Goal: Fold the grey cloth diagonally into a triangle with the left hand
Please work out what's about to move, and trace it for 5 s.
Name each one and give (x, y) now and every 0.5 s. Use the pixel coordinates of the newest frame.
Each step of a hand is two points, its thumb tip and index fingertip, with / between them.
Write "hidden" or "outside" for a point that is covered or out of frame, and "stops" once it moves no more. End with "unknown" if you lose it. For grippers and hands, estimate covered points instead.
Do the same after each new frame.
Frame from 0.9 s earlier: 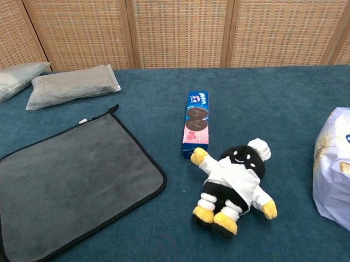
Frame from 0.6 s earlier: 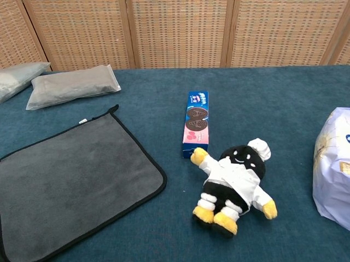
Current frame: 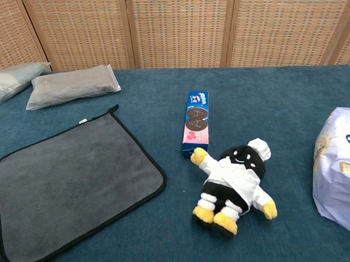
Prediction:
grey and green cloth: (69, 182) (69, 182) (69, 182) (69, 182) (69, 182) (69, 182) (69, 182) (69, 182) (70, 180) (72, 175) (78, 167)
left robot hand: outside outside outside (0, 259)/(16, 217) (3, 261)/(27, 220) (13, 261)/(39, 230) (18, 261)/(42, 234) (22, 261)/(33, 239) (31, 244)/(35, 235) (42, 205)/(44, 198) (63, 159)/(65, 150)

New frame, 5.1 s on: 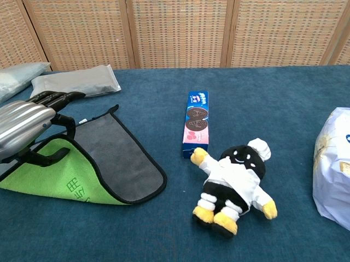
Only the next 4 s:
grey and green cloth: (80, 165) (83, 157) (86, 150) (87, 146) (88, 146) stops
left robot hand: (68, 150)/(70, 140) (86, 134)/(89, 123) (99, 120)/(102, 111) (105, 116)/(107, 107) (107, 115)/(110, 106) (107, 115)/(117, 92) (101, 113)/(112, 76) (74, 119)/(82, 62) (0, 136)/(14, 79)

